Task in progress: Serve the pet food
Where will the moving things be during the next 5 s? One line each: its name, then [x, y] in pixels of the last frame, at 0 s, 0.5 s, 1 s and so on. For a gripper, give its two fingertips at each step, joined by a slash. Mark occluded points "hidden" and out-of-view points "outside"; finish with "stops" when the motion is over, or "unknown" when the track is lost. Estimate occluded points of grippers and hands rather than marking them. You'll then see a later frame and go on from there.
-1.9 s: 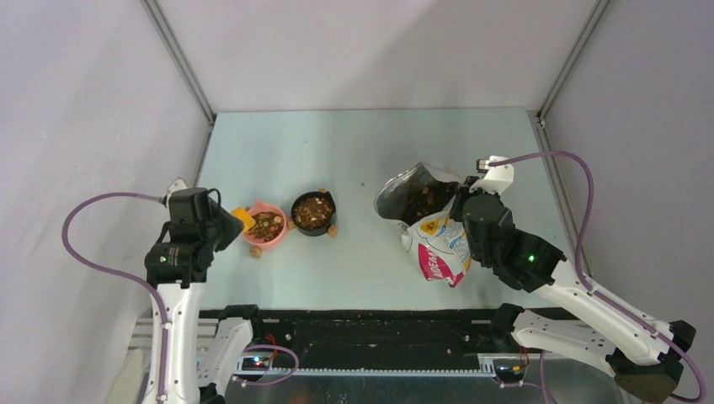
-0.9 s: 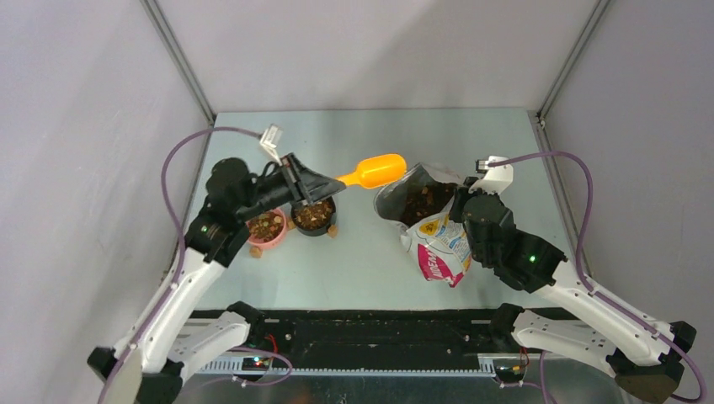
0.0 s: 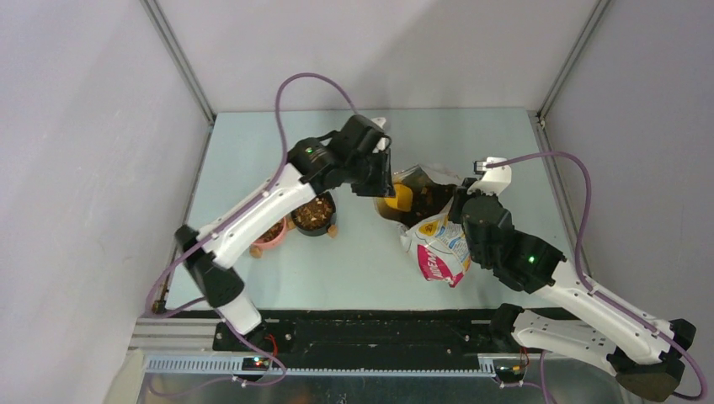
yellow plastic scoop: [394, 195] [407, 203] [407, 203] [406, 202] [404, 202] [399, 200] [397, 199] [390, 195] [377, 183] [364, 170] [341, 168]
robot's left gripper: [385, 193]/[392, 193] [403, 204]/[410, 204] [411, 211]/[415, 210] [402, 203]/[405, 201] [382, 205]/[385, 203] [377, 206]/[379, 204] [373, 208]/[375, 206] [365, 206]/[366, 203] [356, 194]/[355, 192] [341, 185]/[339, 183] [320, 186]/[317, 184]

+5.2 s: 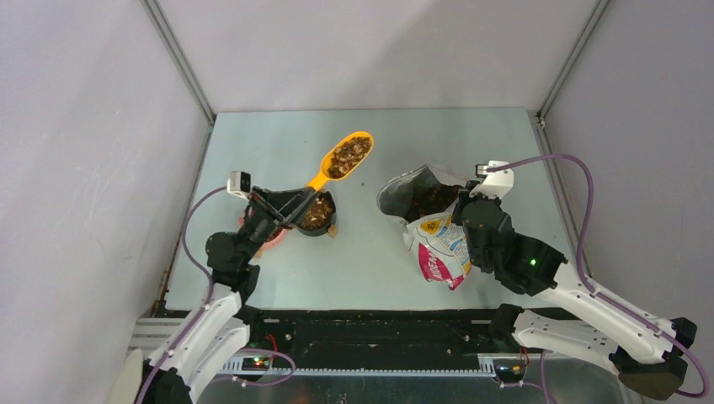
yellow plastic scoop: [335, 167] [296, 183] [264, 204] [245, 223] [242, 228] [244, 231] [247, 235] [247, 232] [245, 229] stops
robot's left gripper: [316, 188]/[313, 187] [285, 205]/[284, 203] [259, 229]/[260, 224] [240, 241]/[240, 236] [240, 246]/[240, 241] [244, 247]/[245, 242] [247, 244]/[249, 239] [249, 242]/[252, 236] [246, 238]/[249, 232] stops

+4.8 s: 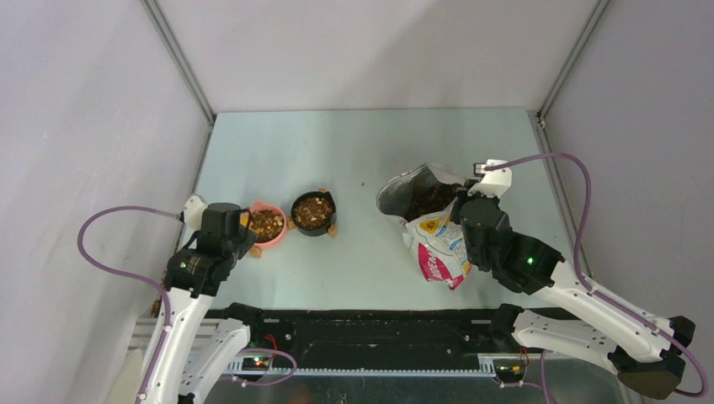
yellow plastic scoop: [242, 224] [250, 221] [254, 224] [247, 223] [256, 213] [315, 208] [345, 227] [340, 248] [332, 254] stops
robot's left gripper: [244, 237]/[249, 232] [252, 230]/[257, 225] [256, 222]/[261, 218] [245, 226]/[251, 222] [248, 217]/[254, 213] [310, 211]/[313, 209] [340, 233]/[343, 231] [318, 261]/[333, 252] [287, 247]/[313, 234] [337, 189]/[360, 182] [395, 203]/[405, 202]

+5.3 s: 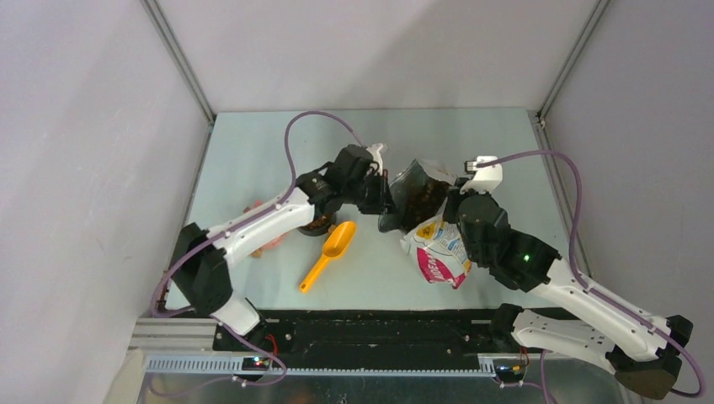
yellow plastic scoop: [330, 253] [329, 255] [322, 275] [317, 280] stops
printed pet food bag: [428, 222] [412, 224] [398, 215] [393, 211] [392, 211] [390, 214] [389, 213] [388, 207] [388, 205] [390, 207] [405, 221]
robot's left gripper: [398, 212]/[398, 212] [403, 242]/[403, 242] [406, 220]/[406, 220] [403, 215]/[403, 215] [403, 216]/[403, 216] [390, 209]/[410, 211] [314, 187]/[345, 200] [330, 172]/[349, 201] [351, 161]/[358, 189] [364, 173]/[365, 182] [369, 205]/[369, 205]
robot's right gripper: [449, 187]/[449, 187] [393, 192]/[393, 192] [395, 202]/[411, 187] [425, 233]/[442, 197] [430, 227]/[442, 191] [428, 206]/[428, 206] [429, 201]/[429, 201] [435, 187]/[435, 187] [435, 186]/[435, 186] [435, 185]/[435, 185] [460, 176]/[460, 176]

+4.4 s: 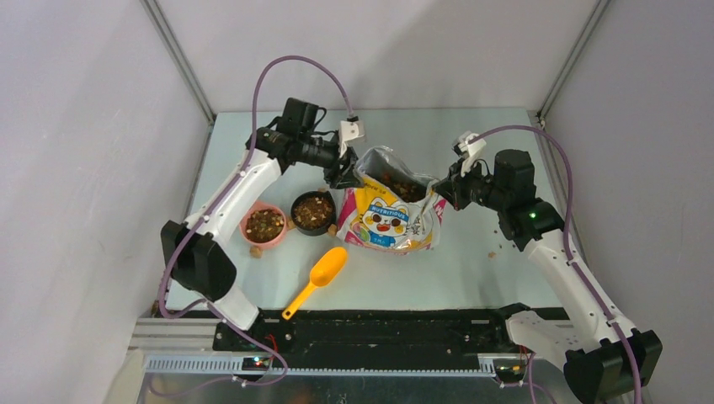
printed pet food bag: [388, 205] [403, 219] [409, 232] [405, 237] [400, 240] stops
robot's left gripper: [363, 169]/[365, 184] [366, 196]/[366, 196] [374, 232]/[374, 232] [370, 231]/[370, 231] [367, 235]/[367, 235] [366, 235]/[366, 235] [364, 237]/[364, 237] [366, 233]/[370, 243] [373, 236]/[373, 236] stops
robot's right gripper: [435, 185]/[435, 185] [456, 178]/[456, 178] [467, 189]/[467, 189] [441, 224]/[446, 185] [395, 239]/[390, 200] [378, 225]/[373, 207] [377, 227]/[375, 219] [377, 225]/[377, 225] [382, 231]/[380, 223] [379, 235]/[375, 221] [377, 233]/[374, 225]

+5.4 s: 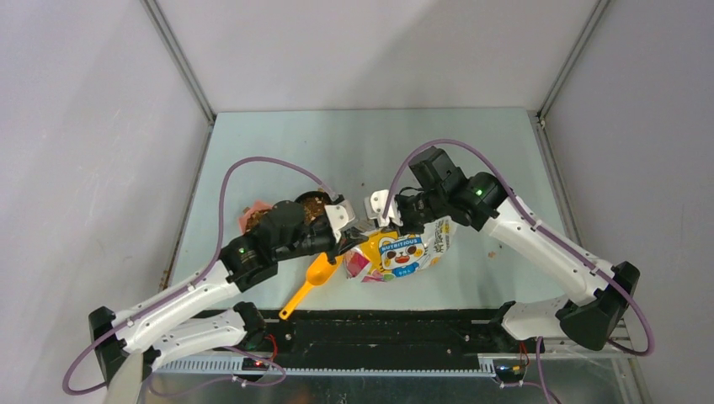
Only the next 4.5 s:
robot's left gripper: [368, 237]/[368, 237] [365, 236]/[365, 236] [364, 235]/[364, 235] [362, 233]/[362, 233] [356, 238]/[356, 238] [355, 239]/[355, 239] [355, 241]/[355, 241] [375, 222]/[380, 248] [387, 233]/[387, 233] [383, 235]/[383, 235]
robot's right gripper: [383, 229]/[383, 229] [398, 220]/[397, 217] [404, 225]/[402, 209] [421, 226]/[419, 208] [420, 220]/[420, 219] [419, 226]/[417, 214] [403, 225]/[403, 225] [403, 227]/[403, 227] [406, 226]/[406, 226] [420, 223]/[420, 223]

